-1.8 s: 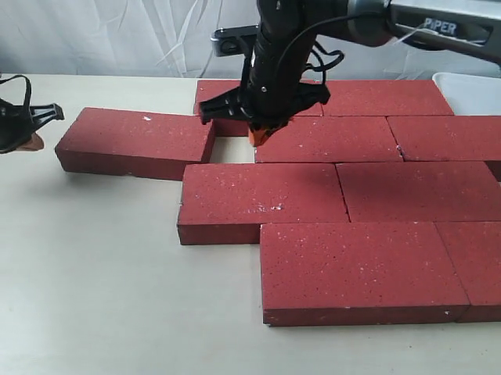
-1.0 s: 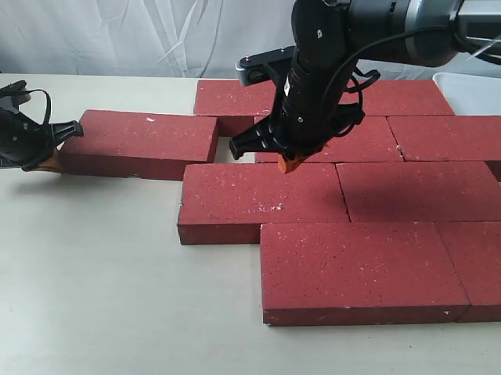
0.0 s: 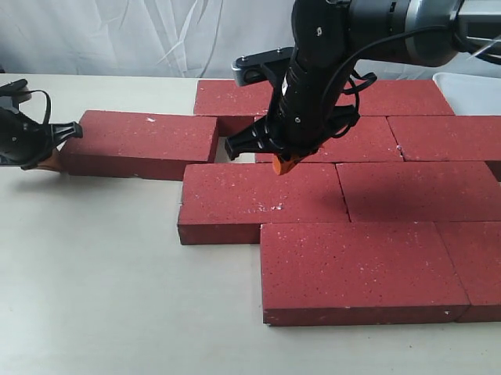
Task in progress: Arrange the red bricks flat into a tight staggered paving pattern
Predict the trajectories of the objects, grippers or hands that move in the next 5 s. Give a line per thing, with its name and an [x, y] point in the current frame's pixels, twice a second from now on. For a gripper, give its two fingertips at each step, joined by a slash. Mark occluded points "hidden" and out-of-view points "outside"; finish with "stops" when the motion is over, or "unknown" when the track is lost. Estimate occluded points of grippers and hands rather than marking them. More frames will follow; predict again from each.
red brick: [139, 145] [142, 146] [146, 148] [150, 149] [157, 150] [165, 150] [175, 150] [181, 151] stops
robot's left gripper: [67, 167]/[67, 167] [72, 178]/[72, 178] [61, 163]/[61, 163] [81, 160]/[82, 160] [81, 161]/[81, 161] [95, 156]/[95, 156] [116, 158]/[116, 158] [90, 144]/[90, 144] [70, 138]/[71, 138] [37, 152]/[38, 152] [8, 159]/[8, 159]
robot's right gripper: [278, 170]/[278, 170] [278, 170]/[278, 170] [278, 171]/[278, 171] [278, 171]/[278, 171] [278, 171]/[278, 171] [278, 171]/[278, 171] [277, 170]/[277, 170] [273, 172]/[273, 172] [262, 177]/[262, 177] [263, 182]/[263, 182] [297, 165]/[297, 165]

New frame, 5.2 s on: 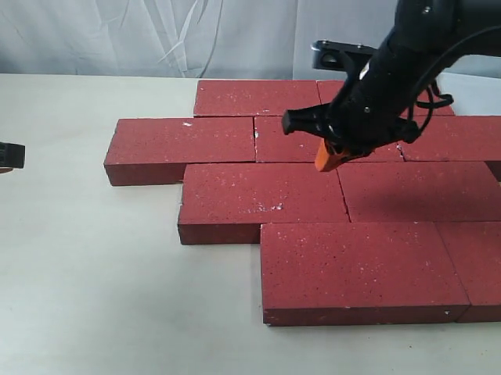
robot's right gripper: [320, 166]/[320, 166] [407, 136]/[407, 136] [457, 145]/[457, 145] outside outside outside outside outside outside outside outside

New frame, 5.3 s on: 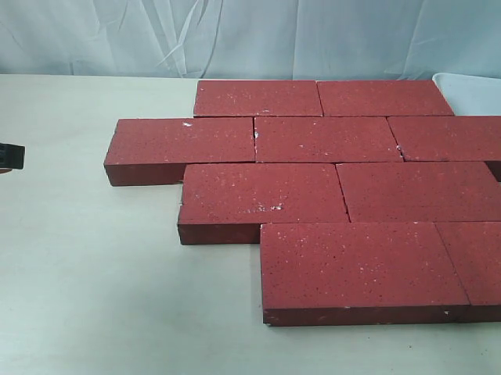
robot's left gripper: [7, 159]/[7, 159] [7, 159]/[7, 159] [7, 159]/[7, 159] [6, 158]/[6, 158] outside outside outside outside outside outside outside

